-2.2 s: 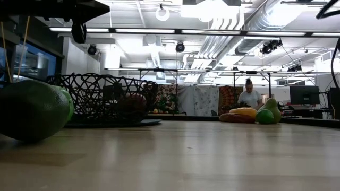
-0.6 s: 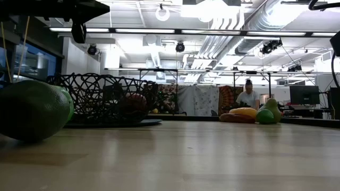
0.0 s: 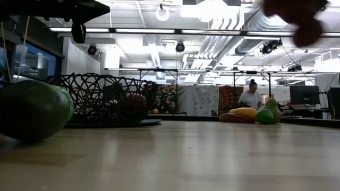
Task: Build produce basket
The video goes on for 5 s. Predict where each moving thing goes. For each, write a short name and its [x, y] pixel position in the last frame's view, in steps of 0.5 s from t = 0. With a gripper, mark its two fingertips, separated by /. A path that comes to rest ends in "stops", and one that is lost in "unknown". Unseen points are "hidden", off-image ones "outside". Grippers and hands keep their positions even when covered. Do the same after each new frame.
red grape bunch: [296, 6] [215, 3] [181, 4] [181, 5] [182, 5] [182, 4] [181, 4] [180, 5] [180, 6] [171, 10] [136, 17]
robot's left gripper: [110, 10]/[110, 10] [112, 1]/[112, 1] outside outside outside outside outside outside outside outside outside
robot's right gripper: [297, 5]/[288, 17] outside outside outside outside outside outside outside outside outside outside

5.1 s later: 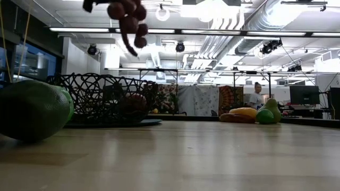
red grape bunch: [129, 18] [120, 42] [110, 67] [104, 79] [103, 81] [97, 82] [91, 93] stops
robot's left gripper: [122, 1]/outside [113, 31]/[117, 21] [101, 51]/[104, 39] [93, 68]/[99, 58] [94, 68]/[99, 58] [94, 67]/[103, 52] [86, 57]/[98, 47] [93, 39]/[103, 30] [91, 47]/[93, 46] [77, 67]/[77, 67] [73, 76]/[73, 76]

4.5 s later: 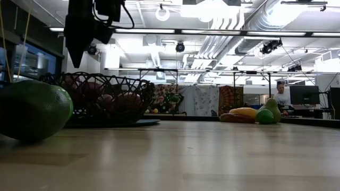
red grape bunch: [91, 93] [91, 93] [90, 96] [89, 98] [82, 98] stops
black wire basket: [97, 99] [97, 99] [97, 99] [97, 99] [90, 99] stops
round red fruit: [127, 105] [127, 105] [127, 105] [127, 105] [120, 105] stops
robot's left gripper: [77, 67]/[77, 67] [73, 76]/[73, 76] [81, 89]/[81, 89] [75, 70]/[75, 70] [66, 93]/[66, 93] [84, 80]/[84, 80] [128, 37]/[128, 37] outside outside [135, 2]/outside [134, 8]/outside
robot's right gripper: outside outside outside outside outside outside outside/[240, 4] [239, 0]/[242, 15] [230, 2]/[233, 17] [229, 3]/[234, 19] [228, 20]/[239, 34]

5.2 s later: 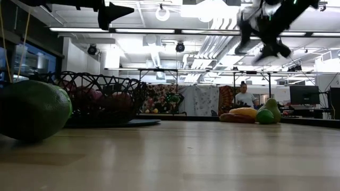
green lime: [265, 117] [265, 117] [265, 117] [263, 108] [257, 94] [250, 70] [234, 1] [233, 0] [204, 1] [174, 2] [156, 2]
robot's left gripper: [134, 9]/outside [134, 9]/outside [134, 10]/outside [134, 10]/outside [134, 5]/outside outside outside outside outside outside [136, 6]/outside
robot's right gripper: [236, 56]/[252, 65] [253, 99]/[273, 101] [258, 114]/[279, 115] [258, 117]/[278, 118] [263, 118]/[275, 118] [237, 63]/[244, 69] outside/[230, 3] outside/[230, 0] [201, 3]/[202, 13] [151, 10]/[152, 19] outside

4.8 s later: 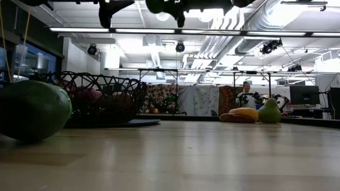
robot's left gripper: [134, 1]/outside [143, 6]/outside [142, 1]/outside outside outside outside outside outside outside outside outside
robot's right gripper: outside/[153, 5] outside outside outside outside/[153, 5] outside/[153, 6] outside/[153, 7] outside/[152, 5] outside/[152, 5] outside outside

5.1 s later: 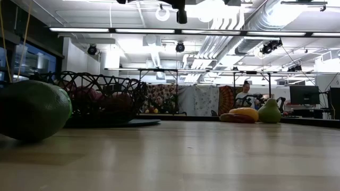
green lime: hidden hidden hidden [108, 91] [108, 102] [108, 107] stops
robot's left gripper: outside outside outside [155, 4]/[163, 4] outside [152, 2]/outside [151, 4]/outside [151, 4]/outside [151, 5]/outside stops
robot's right gripper: outside outside outside outside outside [222, 17]/[225, 32] [230, 15]/[232, 32] [255, 37]/[262, 55] outside outside outside

